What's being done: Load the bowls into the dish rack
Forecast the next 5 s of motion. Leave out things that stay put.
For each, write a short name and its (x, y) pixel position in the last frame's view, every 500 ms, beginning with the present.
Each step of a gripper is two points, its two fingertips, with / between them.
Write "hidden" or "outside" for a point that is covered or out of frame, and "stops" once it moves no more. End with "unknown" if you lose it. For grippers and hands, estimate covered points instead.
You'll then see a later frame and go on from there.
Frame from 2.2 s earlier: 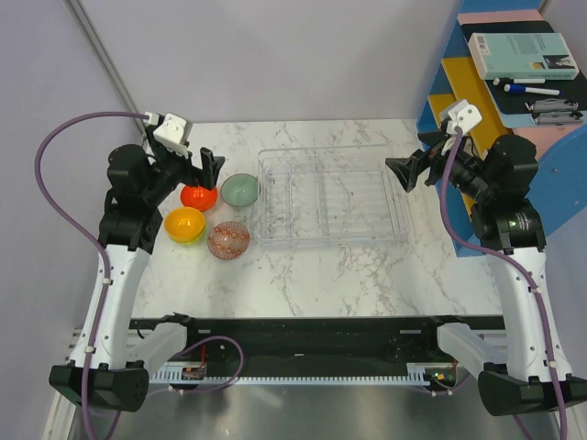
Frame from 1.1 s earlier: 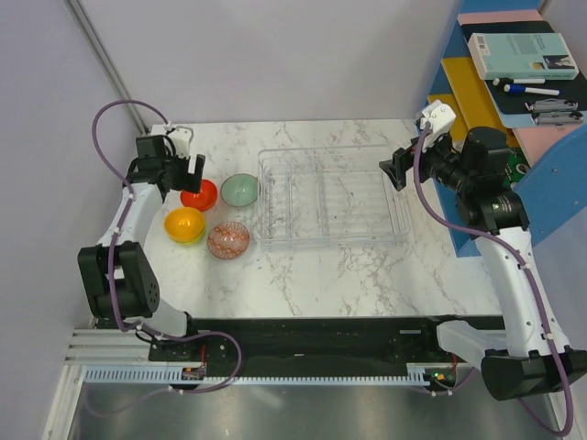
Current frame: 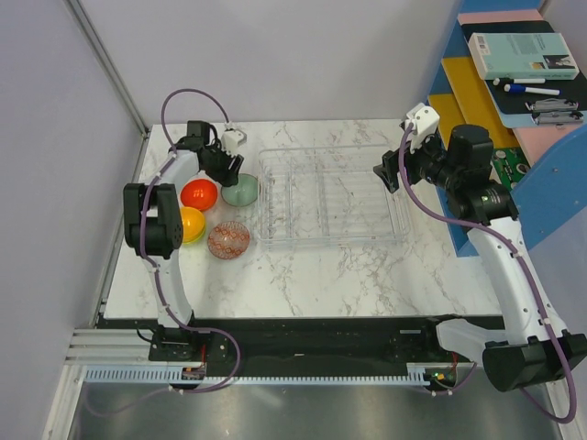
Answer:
pale green bowl: (240, 190) (241, 189) (238, 181) (238, 168) (270, 171) (296, 183) (301, 182) (302, 181) (302, 181) (301, 186) (311, 176)
robot's left gripper: (225, 173)/(238, 183) (234, 185)/(235, 187) (222, 166)/(222, 166) (225, 152)/(225, 152) (268, 158)/(268, 158) (299, 172)/(299, 172) (300, 168)/(300, 168) (300, 166)/(300, 166) (301, 168)/(301, 168) (300, 165)/(302, 168) (252, 143)/(270, 158)
robot's right gripper: (375, 167)/(403, 146) (376, 167)/(403, 146) (376, 167)/(403, 145) (364, 165)/(388, 146) (332, 163)/(338, 157) (316, 183)/(321, 177) (311, 191)/(316, 187) (312, 187)/(314, 186) (313, 186)/(313, 186) (314, 186)/(313, 186) (313, 187)/(321, 185)

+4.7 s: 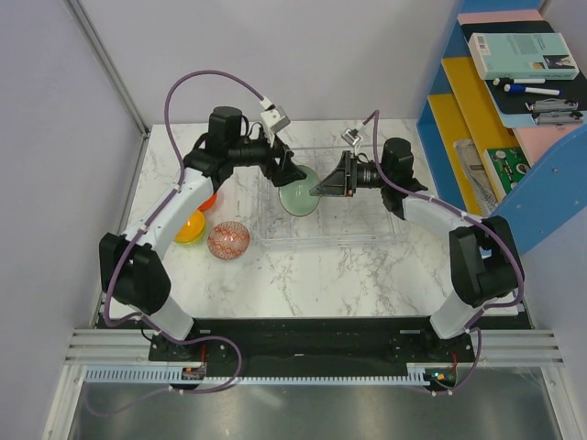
pale green bowl: (299, 191) (321, 164) (352, 170) (328, 178) (318, 180) (305, 182) (300, 184) (297, 186) (302, 186) (311, 184) (324, 180)
robot's left gripper: (293, 154)/(306, 174) (218, 159)/(238, 169) (202, 189)/(222, 196) stops
robot's right gripper: (311, 192)/(313, 193) (319, 171)/(333, 163) (341, 177)/(358, 160) (323, 183)/(334, 161) (316, 187)/(324, 164) (306, 193)/(311, 169) (305, 193)/(309, 168) (304, 195)/(307, 166) (303, 189)/(308, 161) (308, 190)/(317, 161) (315, 185)/(329, 159)

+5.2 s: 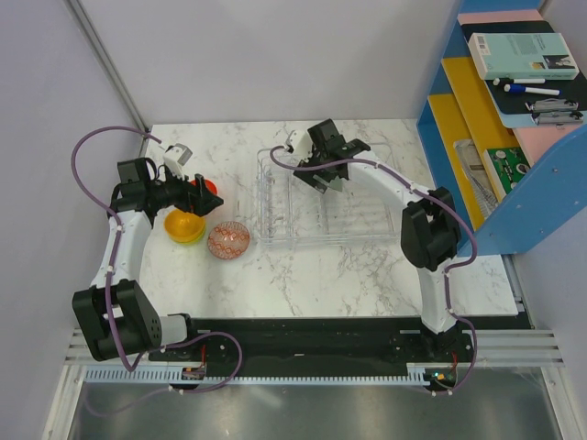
pale green bowl: (329, 179) (331, 179) (332, 179) (325, 172) (302, 173) (298, 175) stops
robot's right gripper: (319, 184)/(333, 160) (320, 186)/(332, 166) (321, 185)/(332, 165) (317, 179)/(327, 157) (299, 181)/(305, 158) (296, 186)/(299, 162) (296, 190)/(297, 167) (296, 190)/(297, 167) (295, 190)/(296, 166) (296, 193)/(298, 165) (291, 187)/(296, 158)

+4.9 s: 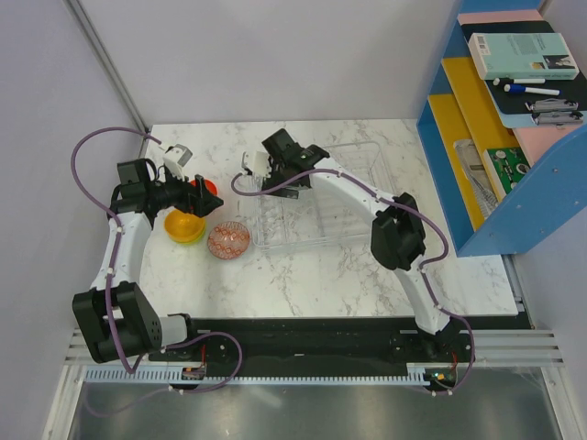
robot's left gripper: (201, 191)/(222, 201) (225, 187)/(244, 200) (234, 161)/(257, 173) (238, 144)/(260, 156) (237, 136)/(260, 148) (220, 149)/(244, 167) (223, 212)/(237, 236) (222, 221)/(233, 243) (220, 222)/(231, 243) (227, 229)/(227, 229) (219, 225)/(219, 225)
robot's right gripper: (290, 188)/(294, 159) (296, 178)/(305, 148) (315, 175)/(329, 144) (327, 171)/(345, 141) (329, 174)/(348, 144) (334, 176)/(354, 146) (338, 174)/(359, 144) (338, 174)/(359, 144) (336, 176)/(357, 146) (335, 178)/(355, 148) (330, 180)/(350, 151)

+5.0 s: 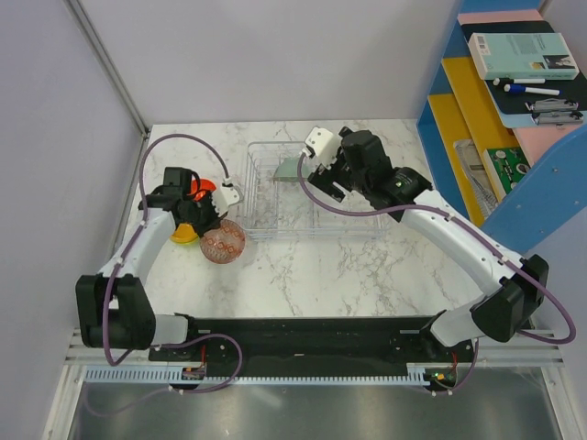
patterned bowl: (222, 242) (229, 223) (263, 191) (276, 190) (277, 188) (277, 187) (282, 192) (311, 177) (318, 188) (308, 201) (302, 198)
robot's left gripper: (219, 225)/(219, 225) (230, 203)/(230, 203) (261, 174)/(261, 174) (274, 173)/(274, 173) (274, 171)/(274, 171) (274, 170)/(274, 170) (270, 166)/(279, 179) (197, 161)/(222, 177) (173, 188)/(201, 196) stops
robot's right gripper: (330, 180)/(350, 151) (307, 189)/(325, 162) (293, 192)/(300, 178) (289, 191)/(294, 183) (288, 189)/(290, 188) (288, 187)/(288, 187) (289, 193)/(293, 192) (311, 179)/(323, 165) (317, 198)/(326, 176) (306, 212)/(312, 189) (300, 207)/(305, 183)

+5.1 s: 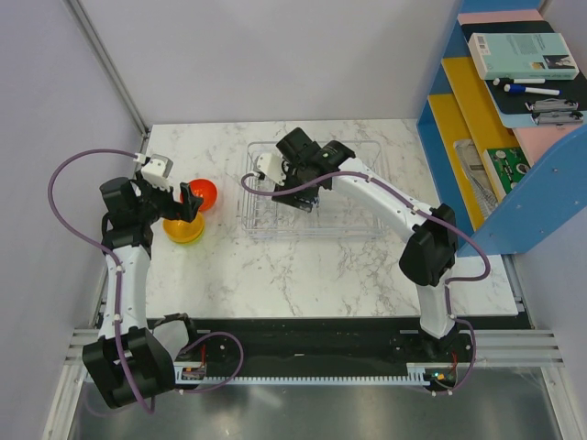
patterned bowl: (302, 197) (301, 196) (297, 200) (294, 205) stops
red-orange bowl: (198, 195) (198, 195) (198, 195) (198, 195) (198, 195) (198, 195) (198, 195) (198, 195) (198, 195) (204, 186) (208, 170)
robot's left gripper: (173, 190)/(201, 198) (173, 189)/(201, 197) (173, 190)/(201, 198) (174, 190)/(201, 199) (173, 190)/(201, 198) (173, 190)/(200, 198) (168, 196)/(196, 201) (161, 179)/(187, 184) (178, 190)/(195, 195) (194, 188)/(194, 188) (222, 151)/(222, 151)
robot's right gripper: (300, 207)/(305, 183) (299, 204)/(305, 180) (295, 209)/(300, 186) (293, 216)/(296, 192) (287, 218)/(289, 195) (287, 220)/(290, 191) (281, 190)/(292, 158) (292, 200)/(303, 168) (296, 195)/(309, 163) (297, 186)/(314, 156) (294, 162)/(315, 143)

